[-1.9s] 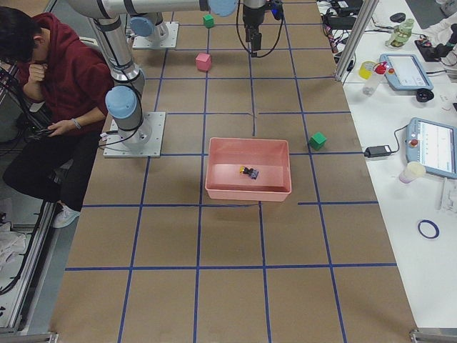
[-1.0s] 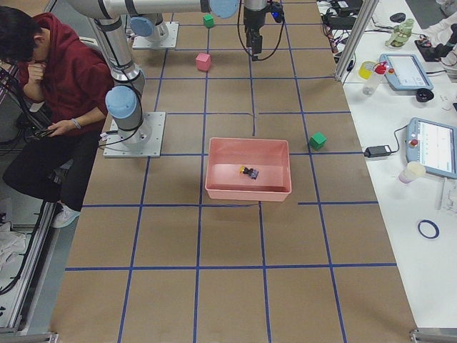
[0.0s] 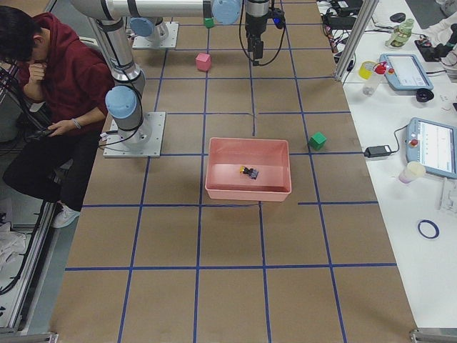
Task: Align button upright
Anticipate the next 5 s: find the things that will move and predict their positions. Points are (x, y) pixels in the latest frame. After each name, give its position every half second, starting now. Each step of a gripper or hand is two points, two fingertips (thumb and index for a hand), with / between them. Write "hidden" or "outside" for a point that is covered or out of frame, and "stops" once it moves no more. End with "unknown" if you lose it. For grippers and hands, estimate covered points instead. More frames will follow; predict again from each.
robot's right gripper: (251, 53)/(255, 66) (251, 53)/(256, 66) (252, 53)/(255, 66) (254, 54)/(255, 68) (269, 88)/(266, 104) (266, 128)/(263, 145) (258, 151)/(255, 169) (257, 159)/(255, 176) (255, 164)/(254, 182) (252, 168)/(251, 184) (250, 173)/(249, 182)

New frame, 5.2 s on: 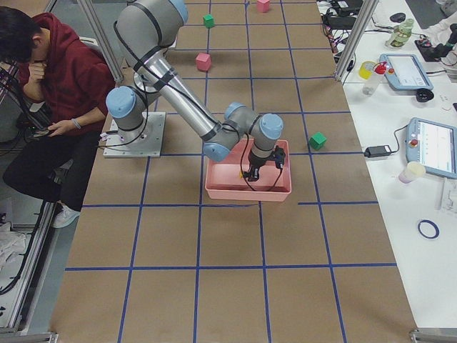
yellow-capped push button: (249, 175) (252, 164) (262, 135) (273, 105) (274, 81) (272, 75) (270, 71) stops
robot's left gripper: outside outside outside outside outside outside outside outside/(241, 6) outside/(241, 9) (242, 12)/(243, 21) (249, 28)/(250, 36)
robot's right gripper: (250, 173)/(250, 181) (253, 160)/(253, 169) (267, 141)/(267, 150) (274, 105)/(275, 112) (276, 78)/(276, 84) (274, 71)/(274, 77) (273, 66)/(272, 72) (271, 69)/(270, 74) (271, 58)/(269, 70) (271, 54)/(268, 67) (264, 52)/(258, 65)

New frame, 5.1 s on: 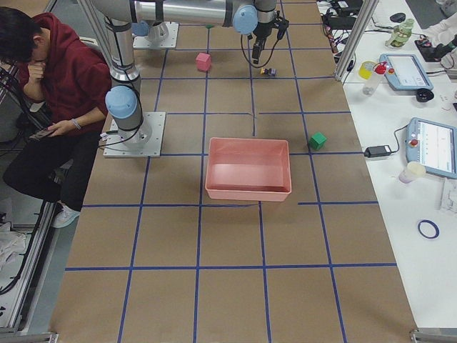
yellow-capped push button: (268, 72) (268, 72) (268, 72) (268, 72) (269, 71) (271, 65) (272, 59) (268, 55) (256, 57) (249, 62) (250, 65)
robot's left gripper: (251, 30)/(251, 39) (257, 44)/(257, 53) (261, 58)/(260, 67) (264, 64)/(262, 74) (265, 68)/(263, 76) (268, 69)/(267, 73) (274, 59)/(273, 63) (265, 52)/(266, 55) (254, 58)/(258, 59) (247, 62)/(253, 63) (249, 64)/(256, 65)
robot's right gripper: (262, 51)/(256, 64) (263, 43)/(255, 56) (261, 47)/(257, 61) (262, 50)/(260, 64) (258, 50)/(257, 64) (256, 53)/(255, 67) (255, 53)/(254, 67) (253, 54)/(252, 68) (247, 48)/(246, 62) (241, 48)/(240, 61) (241, 45)/(240, 59)

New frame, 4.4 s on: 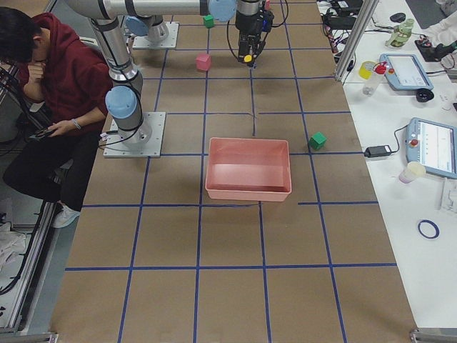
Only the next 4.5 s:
yellow-capped push button: (249, 61) (250, 65) (251, 68) stops
hand on the left: (41, 64)/(45, 64) (41, 63)/(45, 63) (41, 63)/(45, 63) (41, 63)/(45, 63) (50, 86)/(52, 85) (49, 103)/(51, 104) (43, 116)/(45, 120) (39, 123)/(42, 129) stops
robot's left gripper: (247, 61)/(253, 63) (249, 63)/(256, 64) (248, 69)/(254, 70) (248, 71)/(254, 72) (248, 71)/(254, 73) (247, 70)/(256, 72) (251, 58)/(266, 59) (253, 41)/(264, 44) (254, 20)/(255, 28) outside/(248, 9)

